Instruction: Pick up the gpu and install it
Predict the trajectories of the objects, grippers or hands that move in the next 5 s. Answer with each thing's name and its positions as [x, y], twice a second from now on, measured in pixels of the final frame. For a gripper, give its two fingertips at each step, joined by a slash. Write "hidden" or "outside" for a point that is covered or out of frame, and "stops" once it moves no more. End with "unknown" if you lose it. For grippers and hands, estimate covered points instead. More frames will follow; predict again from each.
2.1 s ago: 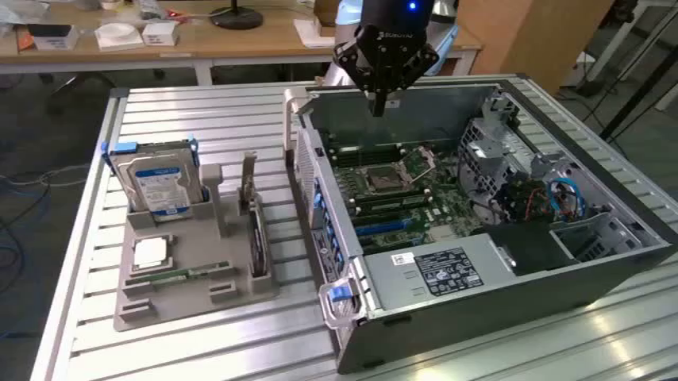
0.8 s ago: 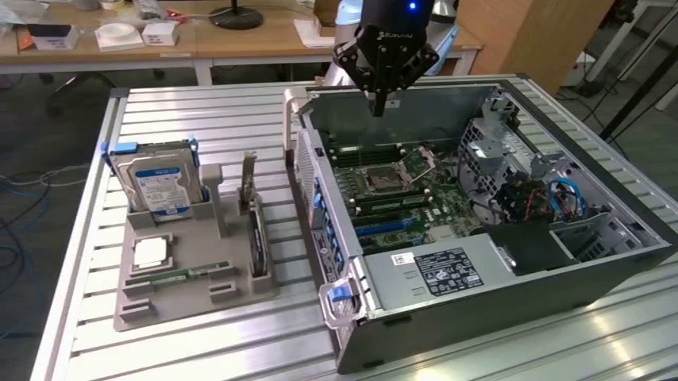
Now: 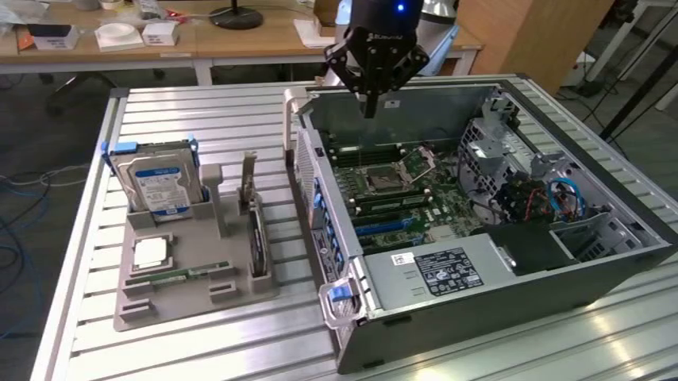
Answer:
gripper: [365, 112]/[364, 112] [361, 113]/[361, 113] [351, 114]/[350, 114] [335, 116]/[335, 116] [318, 120]/[318, 120] [304, 125]/[304, 125] [295, 131]/[294, 131] [290, 137]/[290, 137] [290, 142]/[289, 142] [289, 147]/[289, 147] [289, 151]/[288, 151]

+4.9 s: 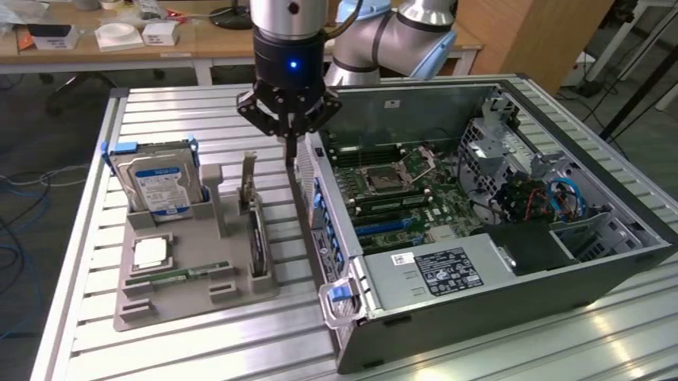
gripper: [289, 151]/[289, 151] [286, 155]/[285, 155] [281, 159]/[281, 159] [283, 159]/[279, 159] [289, 158]/[272, 159] [290, 158]/[272, 159] [290, 158]/[272, 159] [282, 159]/[263, 160] [268, 165]/[249, 166] [267, 175]/[249, 177] [269, 188]/[250, 189]

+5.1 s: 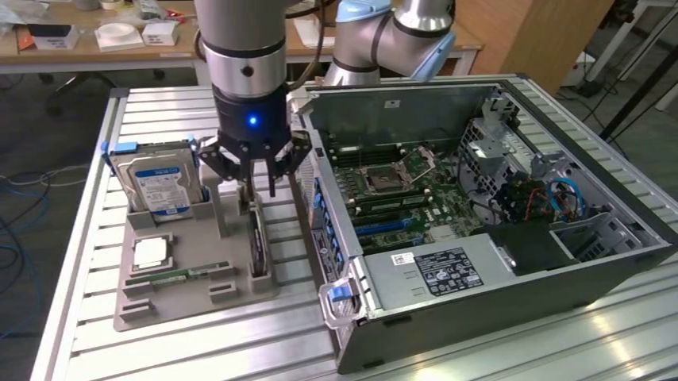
gripper: [269, 189]/[250, 191] [269, 195]/[250, 197] [269, 201]/[250, 203] [265, 208]/[247, 210] [264, 215]/[245, 217] [265, 223]/[246, 225] [264, 227]/[246, 229] stops

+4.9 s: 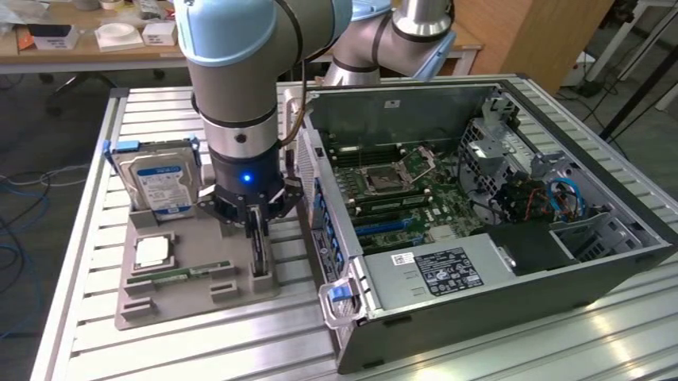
graphics card: [255, 224] [256, 224] [256, 224] [256, 224] [256, 224] [256, 223] [256, 219] [255, 214] [254, 210] stops
gripper: [262, 228]/[248, 230] [262, 228]/[249, 230] [261, 228]/[249, 230] [261, 229]/[249, 230] [261, 229]/[249, 230] [261, 228]/[249, 229] [261, 223]/[249, 224] [260, 216]/[248, 217] [260, 211]/[247, 212] stops

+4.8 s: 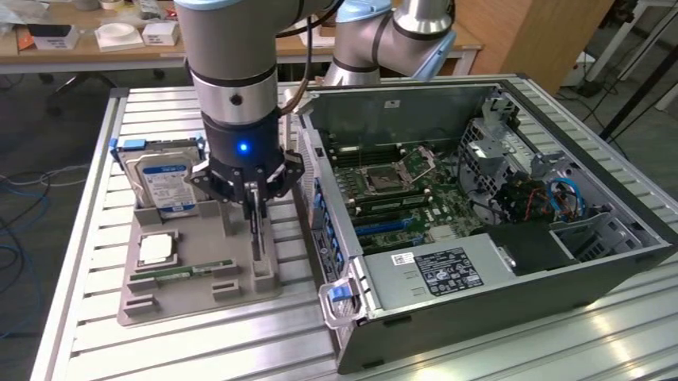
graphics card: [254, 210] [254, 203] [253, 195] [252, 184] [251, 173] [250, 162] [255, 158] [261, 156] [267, 154] [273, 152] [276, 148]
gripper: [260, 211]/[247, 212] [259, 206]/[247, 208] [258, 196]/[245, 197] [257, 184]/[244, 185] [256, 171]/[242, 172] [255, 158]/[241, 159] [255, 148]/[240, 149] [270, 147]/[256, 148] [277, 145]/[263, 146] [280, 144]/[265, 145] [280, 139]/[265, 140]

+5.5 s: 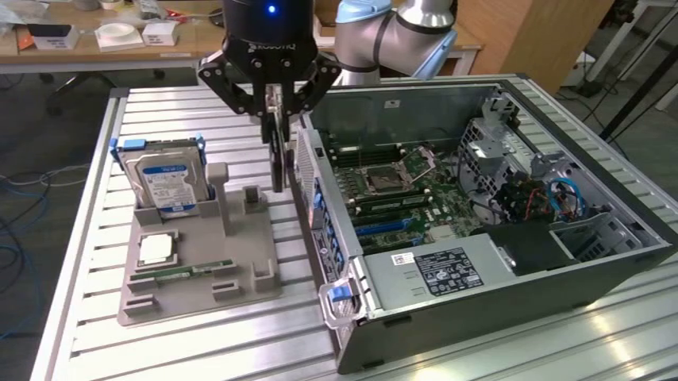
graphics card: [276, 143] [276, 138] [277, 132] [277, 125] [282, 120] [297, 119] [313, 118] [330, 117] [346, 116] [364, 115] [375, 114]
gripper: [281, 136]/[266, 137] [281, 131]/[266, 132] [281, 125]/[266, 125] [281, 117]/[266, 118] [284, 114]/[269, 114] [299, 113]/[284, 113] [314, 112]/[299, 112] [330, 111]/[316, 111] [347, 110]/[333, 110] [365, 108]/[351, 109] [382, 107]/[369, 107]

